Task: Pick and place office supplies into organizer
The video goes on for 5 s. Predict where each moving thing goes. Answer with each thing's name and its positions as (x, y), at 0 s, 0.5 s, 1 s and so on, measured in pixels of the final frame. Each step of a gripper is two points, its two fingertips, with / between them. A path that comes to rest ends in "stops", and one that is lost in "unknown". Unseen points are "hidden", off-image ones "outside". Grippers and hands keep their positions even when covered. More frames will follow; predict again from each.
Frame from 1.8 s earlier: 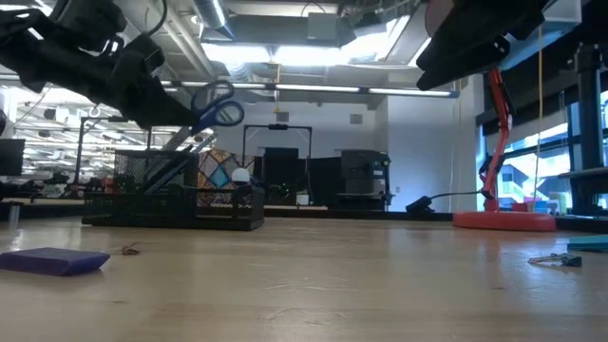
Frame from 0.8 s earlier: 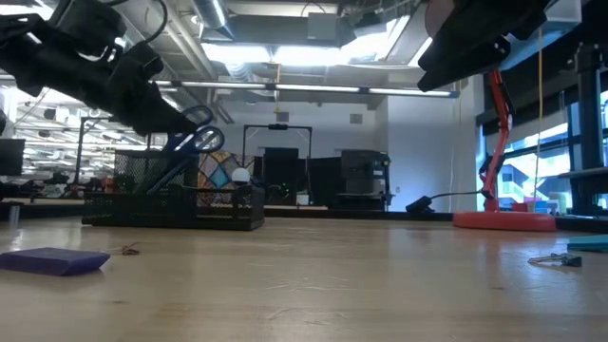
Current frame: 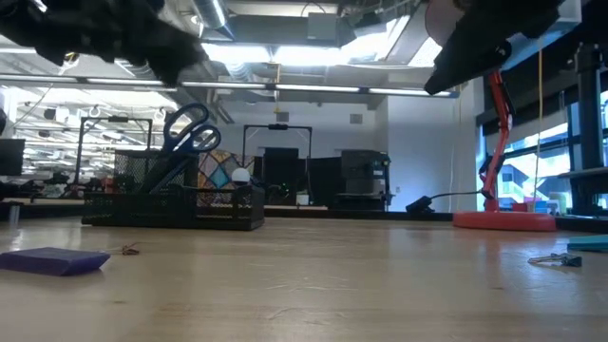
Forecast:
robot's left gripper: (209, 55)/(200, 41) outside (194, 14)/outside (202, 21)/(179, 3) outside outside (203, 13)/outside stops
robot's right gripper: (434, 56)/(425, 83) outside/(402, 28) outside outside/(558, 2) outside outside outside outside outside outside outside

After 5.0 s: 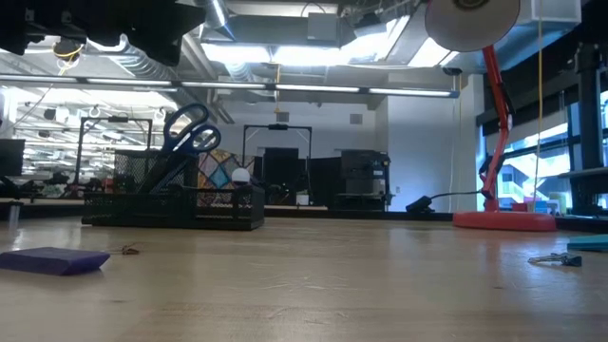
teal pencil: hidden hidden hidden hidden hidden hidden hidden hidden (105, 333) (317, 210) (312, 229)
robot's left gripper: (203, 14)/outside (203, 14)/outside (203, 15)/outside (203, 15)/outside (203, 15)/outside (203, 15)/outside (202, 21)/(178, 2) (199, 18)/outside (199, 18)/outside (187, 7)/outside outside

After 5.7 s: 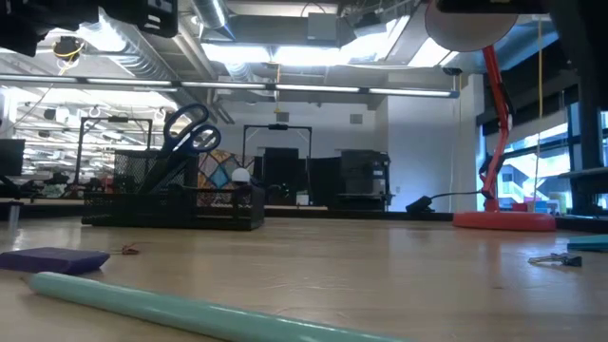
teal pencil: (209, 318) (209, 318) (209, 318) (210, 318) (211, 318) (193, 319) (175, 319) (213, 317) (266, 315) (318, 313) (318, 313)
robot's left gripper: outside outside (105, 140)/(7, 142) (68, 200)/(58, 201) (76, 246)/(1, 257) (99, 328)/outside (80, 340)/outside (102, 332)/(94, 335) (111, 329)/(104, 332) stops
robot's right gripper: outside outside outside outside outside outside outside outside outside/(601, 185) outside outside

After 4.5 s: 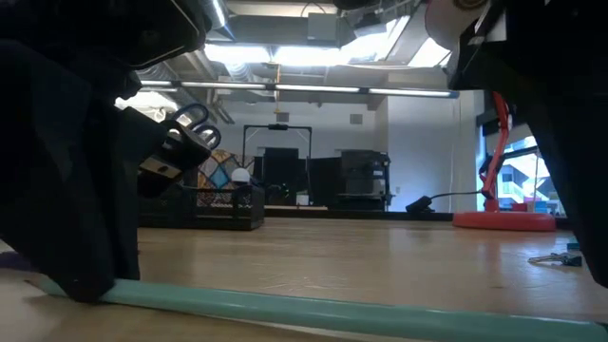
teal pencil: (318, 313) (318, 313) (321, 308) (337, 281) (352, 254) (353, 218) (334, 176) (324, 158) (302, 124) (201, 17) hidden
robot's left gripper: (110, 330)/(103, 332) (109, 330)/(102, 332) (109, 330)/(102, 332) (124, 222)/(55, 217) (166, 174)/(86, 171) (207, 163)/(154, 176) (206, 179)/(156, 193) (160, 191)/(145, 193) (141, 176)/(134, 176) (126, 30)/(119, 26) outside
robot's right gripper: outside outside outside outside outside (583, 213)/(575, 212) (488, 156)/(485, 159) (469, 142)/(467, 146) (488, 113)/(475, 130) outside outside

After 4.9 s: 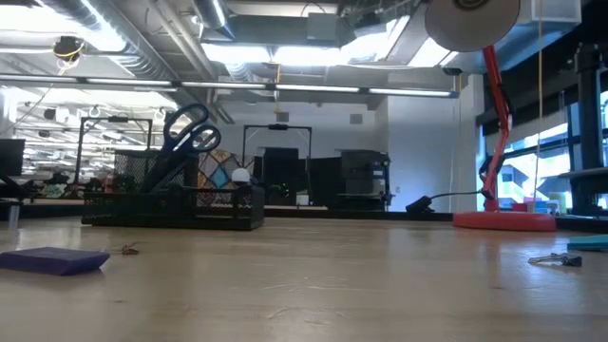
robot's left gripper: outside outside outside outside outside (224, 2)/(223, 0) (226, 3)/(225, 2) (225, 2)/(224, 1) (225, 3)/(225, 2) (227, 10)/(226, 8) (228, 17)/(227, 16)

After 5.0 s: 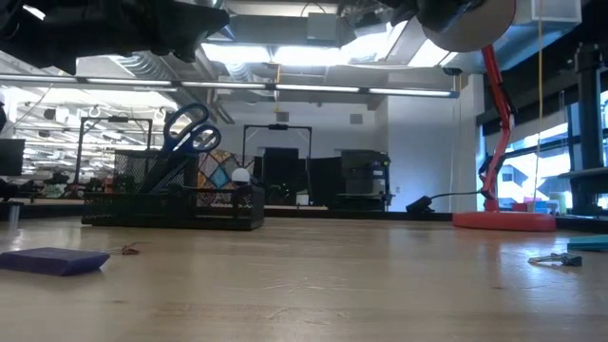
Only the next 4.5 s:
teal pencil: hidden hidden (217, 34) (217, 54) (194, 88) (175, 108) (182, 113) (179, 100) hidden hidden
red desk lamp: (493, 119) (492, 119) (488, 119) (484, 118) stops
robot's left gripper: (228, 17)/(227, 16) (230, 21)/(223, 12) (210, 44)/(207, 40) (197, 36)/(198, 32) (197, 35)/(198, 32) (197, 39)/(198, 36) stops
robot's right gripper: outside outside outside outside (214, 21)/(215, 23) (190, 46)/(191, 47) (191, 53)/(192, 54) (195, 35)/(197, 36) (192, 58)/(193, 59) (193, 73)/(195, 74)

